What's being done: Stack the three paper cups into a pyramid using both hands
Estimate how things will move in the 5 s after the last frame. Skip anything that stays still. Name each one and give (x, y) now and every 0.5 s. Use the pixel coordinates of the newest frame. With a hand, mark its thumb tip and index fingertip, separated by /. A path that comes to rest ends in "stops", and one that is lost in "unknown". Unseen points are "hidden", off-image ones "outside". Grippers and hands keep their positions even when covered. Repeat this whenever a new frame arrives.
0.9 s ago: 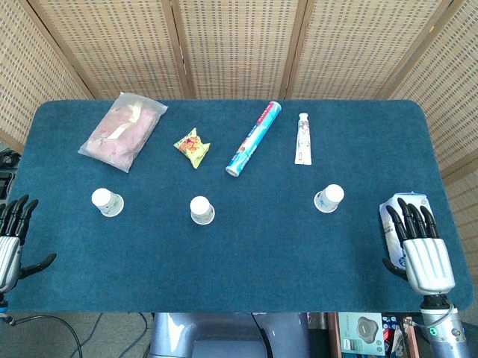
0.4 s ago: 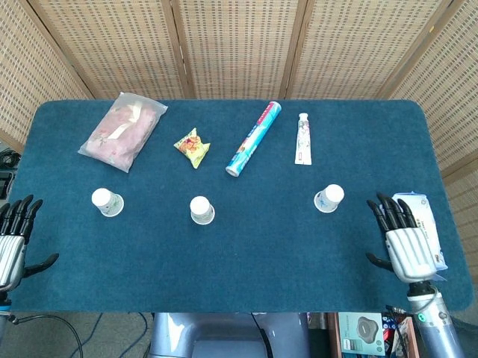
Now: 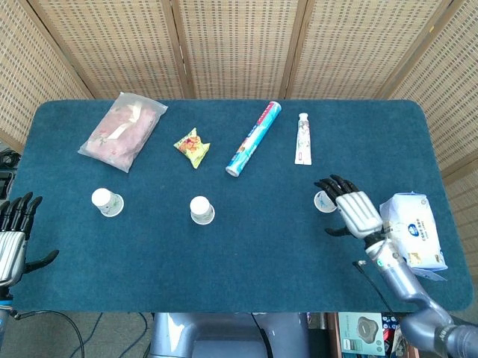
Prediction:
white paper cup: (329, 198) (329, 198) (320, 200) (279, 200) (237, 206) (227, 207) stops
left robot hand: (58, 251)/(41, 198) (57, 249)/(40, 195) (57, 248)/(41, 195) (58, 249)/(42, 195) (57, 248)/(41, 195) (57, 247)/(40, 194) (57, 247)/(41, 193) (63, 243)/(49, 190) (73, 223)/(65, 171) (90, 219)/(88, 174) (105, 213)/(107, 183)
right robot hand: (326, 230)/(314, 183) (324, 213)/(314, 177) (319, 209)/(314, 186) (280, 210)/(271, 187) (238, 217)/(224, 192) (228, 218)/(212, 193) (227, 214)/(210, 182) (283, 204)/(263, 162) (347, 227)/(340, 179) (362, 241)/(361, 192) (366, 238)/(367, 189)

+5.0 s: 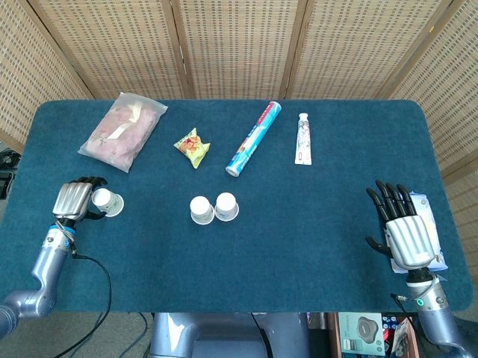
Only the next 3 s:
white paper cup: (108, 202) (109, 202) (161, 192) (209, 195) (214, 200) (217, 197) (217, 197)
left robot hand: (105, 213)/(107, 183) (108, 210)/(108, 188) (158, 203)/(162, 178) (205, 205)/(214, 180) (210, 210)/(220, 183) (211, 210)/(225, 176) (205, 210)/(223, 163)
right robot hand: (366, 238)/(367, 189) (366, 238)/(367, 189) (366, 237)/(367, 188) (370, 236)/(373, 186) stops

